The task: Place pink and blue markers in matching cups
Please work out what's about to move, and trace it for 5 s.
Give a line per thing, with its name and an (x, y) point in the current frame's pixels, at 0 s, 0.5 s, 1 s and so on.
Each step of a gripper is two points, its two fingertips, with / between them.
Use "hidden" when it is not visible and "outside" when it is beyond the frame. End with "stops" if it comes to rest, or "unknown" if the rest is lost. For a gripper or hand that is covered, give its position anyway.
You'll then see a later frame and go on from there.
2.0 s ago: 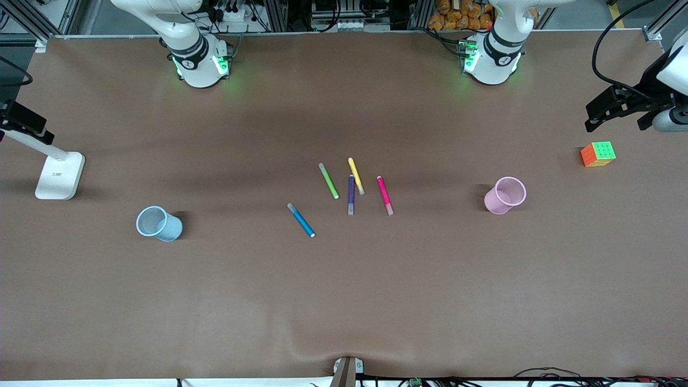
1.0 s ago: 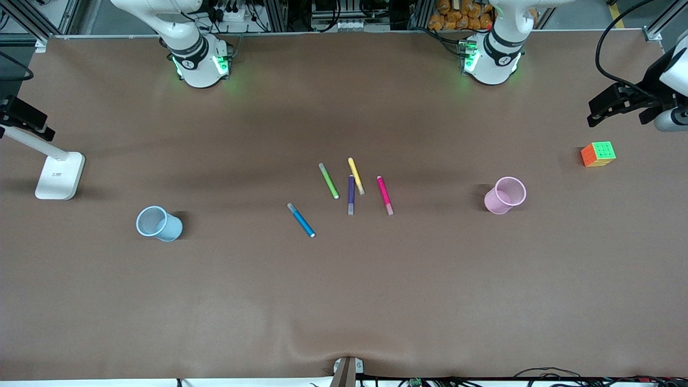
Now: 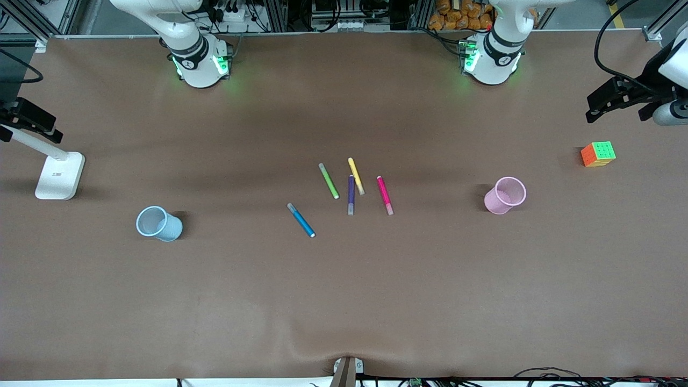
robot's left gripper: (592, 122)/(641, 119) (586, 122)/(635, 120) (534, 131)/(580, 132) (490, 134)/(532, 135) (456, 137)/(495, 136) (424, 145)/(460, 141) (408, 154)/(441, 150) (399, 169)/(430, 163) (391, 181)/(420, 174) (392, 187)/(420, 179) (385, 197)/(411, 187)
robot's right gripper: (12, 137)/(59, 139) (15, 138)/(62, 140) (15, 138)/(62, 140) (55, 151)/(100, 150) (128, 181)/(168, 174) (205, 197)/(239, 185) (252, 209)/(280, 196) (266, 225)/(292, 212) (278, 222)/(304, 210) (285, 222)/(306, 212) (291, 221)/(301, 217)

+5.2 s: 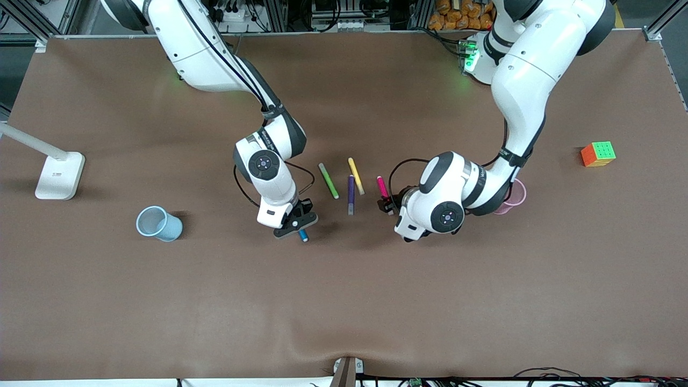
blue marker: (299, 223) (297, 221) hidden hidden (198, 206) (163, 203) (128, 207) hidden hidden hidden hidden
pink marker: (385, 196) (385, 196) (385, 196) (390, 201) (407, 201) (457, 191) (497, 189) (519, 181) (526, 183) stops
robot's left gripper: (385, 199)/(408, 190) (380, 206)/(400, 197) (380, 208)/(396, 200) (386, 206)/(390, 205) (409, 211)/(414, 209) (466, 200)/(472, 197) (500, 199)/(506, 197) (523, 188)/(529, 186) (530, 190)/(535, 188) stops
robot's right gripper: (293, 221)/(298, 218) (291, 218)/(295, 216) (277, 217)/(282, 214) (242, 207)/(246, 204) (198, 203)/(202, 199) (166, 203)/(169, 198) (121, 210)/(125, 205) (121, 215)/(124, 210) (133, 217)/(136, 213) stops

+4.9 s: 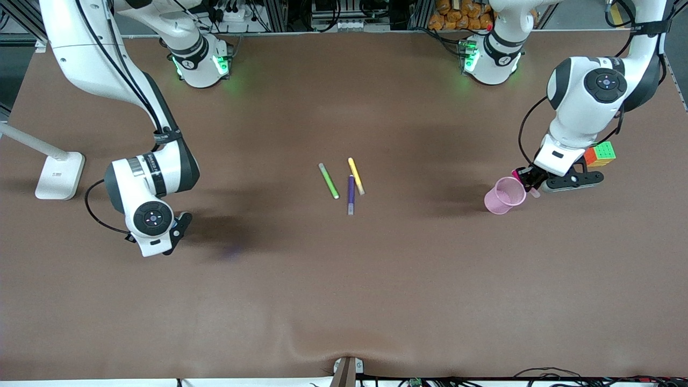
pink marker: (526, 185) (526, 186) (524, 190) (522, 194) (520, 197) (517, 198) (513, 199) (510, 198) stops
robot's left gripper: (529, 191)/(534, 190) (529, 192)/(535, 191) (527, 195)/(533, 194) (525, 201)/(530, 201) (523, 203)/(529, 202) (520, 204)/(526, 203) (515, 205)/(529, 203) (515, 202)/(545, 197) (539, 193)/(574, 187) (575, 168)/(617, 159) (594, 154)/(641, 145)
robot's right gripper: (137, 217)/(140, 212) (137, 218)/(142, 211) (125, 221)/(138, 203) (98, 220)/(124, 192) (101, 200)/(138, 184) (78, 182)/(119, 176) (50, 163)/(94, 166) (28, 154)/(73, 159) (16, 138)/(61, 142) (20, 132)/(64, 136) (17, 131)/(62, 135)

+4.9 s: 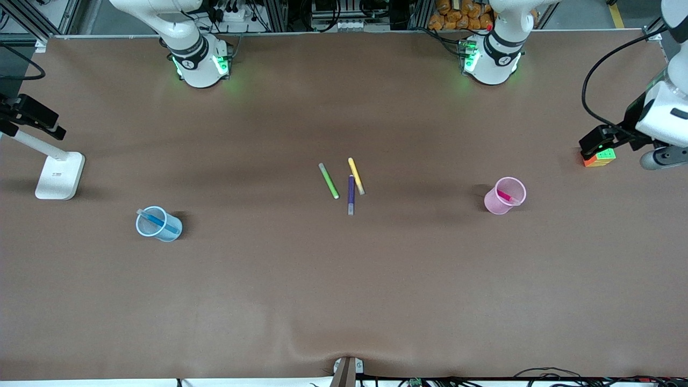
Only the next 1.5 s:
robot's left gripper: (588, 158)/(633, 148) (616, 143)/(667, 136) (590, 121)/(639, 116) (583, 104)/(628, 100)

